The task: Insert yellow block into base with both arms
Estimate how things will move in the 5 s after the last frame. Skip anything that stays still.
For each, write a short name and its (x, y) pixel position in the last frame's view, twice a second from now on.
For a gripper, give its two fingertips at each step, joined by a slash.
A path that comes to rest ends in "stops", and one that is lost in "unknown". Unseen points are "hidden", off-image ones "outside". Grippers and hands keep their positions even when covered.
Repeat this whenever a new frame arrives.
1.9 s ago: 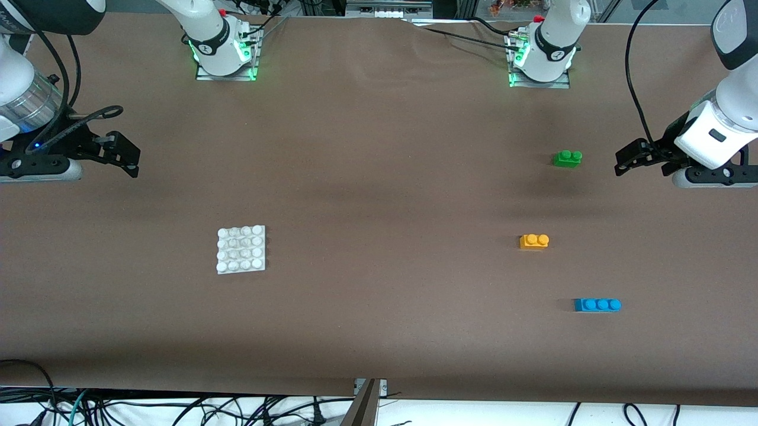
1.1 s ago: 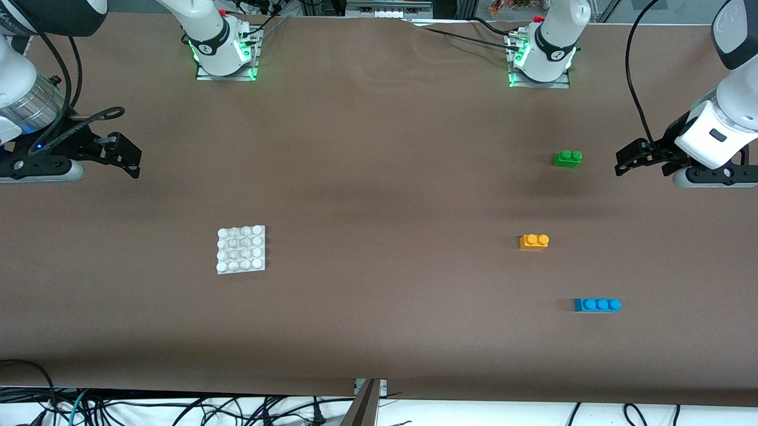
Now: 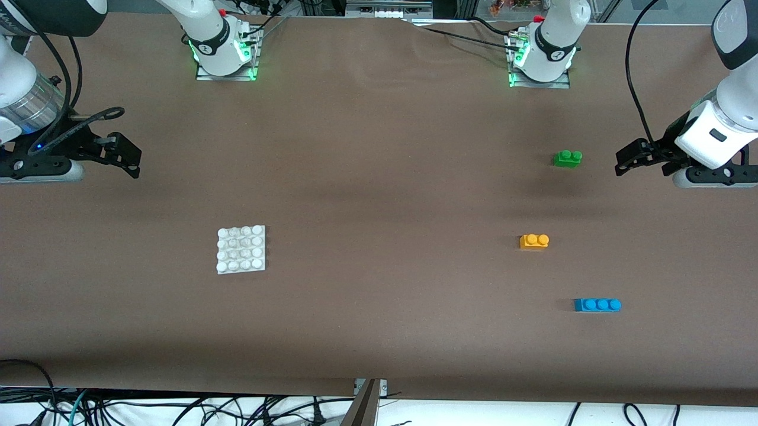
robot's right gripper: (84, 175)/(135, 174) (84, 175)/(135, 174) (84, 176)/(135, 174) (85, 176)/(136, 174) (97, 175)/(145, 173) (96, 175)/(144, 173) (95, 175)/(143, 173) (93, 175)/(142, 173) (90, 175)/(138, 174) (85, 177)/(133, 176) (100, 185)/(146, 184)

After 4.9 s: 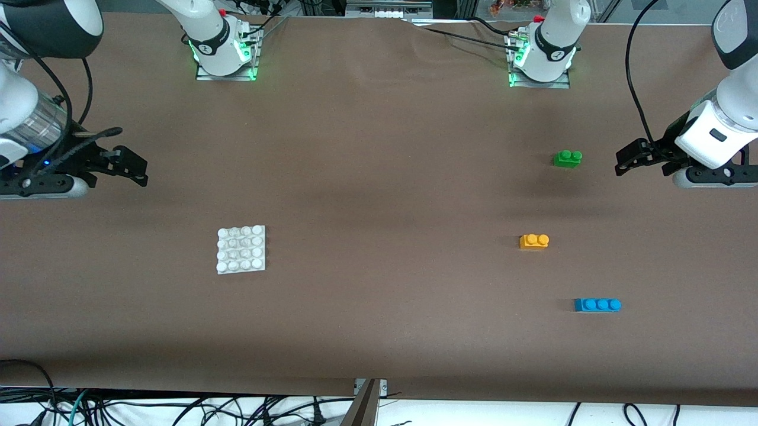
white studded base plate: (242, 250) (242, 250) (242, 250) (242, 250) (241, 250) (240, 250) (240, 250) (263, 251) (296, 249) (331, 245) (363, 237)
robot's left gripper: (618, 171)/(662, 171) (619, 171)/(662, 171) (619, 171)/(662, 171) (618, 171)/(662, 171) (618, 171)/(662, 170) (618, 171)/(662, 170) (618, 171)/(662, 170) (618, 171)/(662, 170) (619, 171)/(662, 170) (619, 171)/(662, 170) (635, 173)/(680, 172)
robot's right gripper: (98, 183)/(144, 182) (139, 217)/(179, 216) (181, 245)/(215, 246) (203, 255)/(234, 256) (206, 254)/(237, 255) (211, 253)/(236, 254) (214, 254)/(236, 255) (237, 255)/(259, 256) (272, 251)/(294, 253) (309, 248)/(329, 251) (345, 236)/(365, 240)

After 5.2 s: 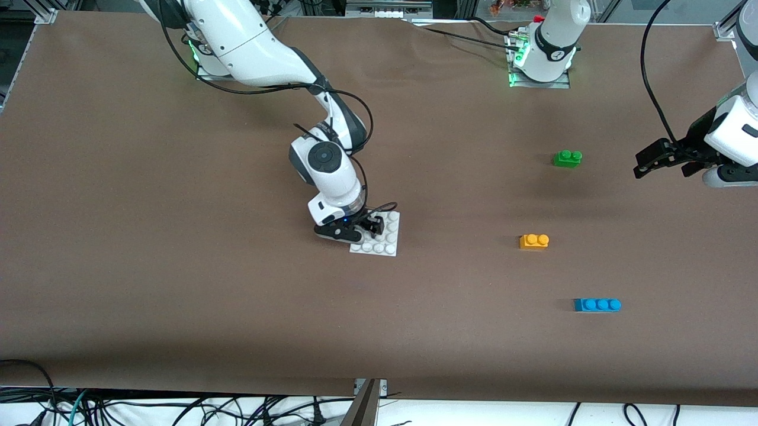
white studded base plate: (374, 233) (384, 228) (392, 223) stops
robot's left gripper: (637, 174)/(681, 172) (631, 178)/(675, 176) (623, 182)/(665, 181) (612, 187)/(653, 186) (612, 188)/(653, 186) (613, 188)/(654, 186) (613, 188)/(654, 186) (613, 188)/(654, 186) (612, 188)/(653, 187) (578, 198)/(617, 199) (541, 228)/(576, 229)
robot's right gripper: (353, 232)/(373, 236) (364, 225)/(384, 229) (370, 222)/(391, 225) (370, 223)/(391, 225) (368, 223)/(390, 225) (357, 220)/(383, 224) (311, 231)/(344, 234) (218, 234)/(258, 231) (157, 194)/(202, 191) (110, 153)/(157, 148) (98, 148)/(145, 144)

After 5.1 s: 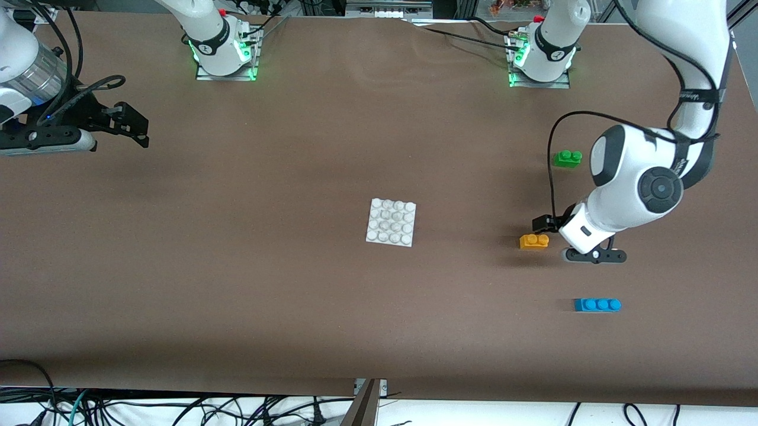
yellow block: (534, 241) (534, 241) (534, 241) (534, 241) (533, 241) (524, 239) (457, 216) hidden hidden hidden (392, 213)
robot's left gripper: (537, 230)/(571, 232) (522, 238)/(554, 239) (518, 237)/(550, 238) (520, 239)/(548, 240) (524, 240)/(544, 241) (521, 240)/(543, 239) (448, 217)/(470, 217) (394, 196)/(415, 197) (384, 203)/(405, 204) (381, 204)/(402, 206) (382, 208)/(402, 210)
robot's right gripper: (97, 147)/(144, 144) (88, 143)/(134, 143) (78, 144)/(125, 144) (64, 149)/(114, 149) (67, 151)/(116, 151) stops

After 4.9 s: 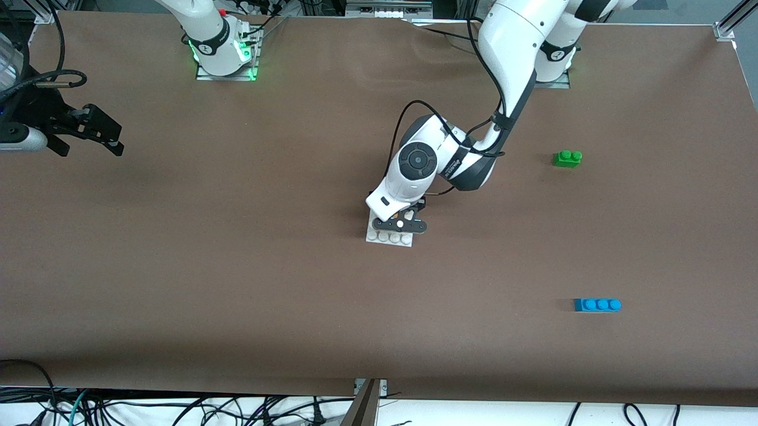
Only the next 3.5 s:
robot's left gripper: (381, 207)/(401, 209) (382, 207)/(403, 210) (379, 206)/(403, 209) (401, 205)/(437, 206) (492, 208)/(532, 200) (552, 212)/(592, 203) (576, 177)/(619, 174) unknown

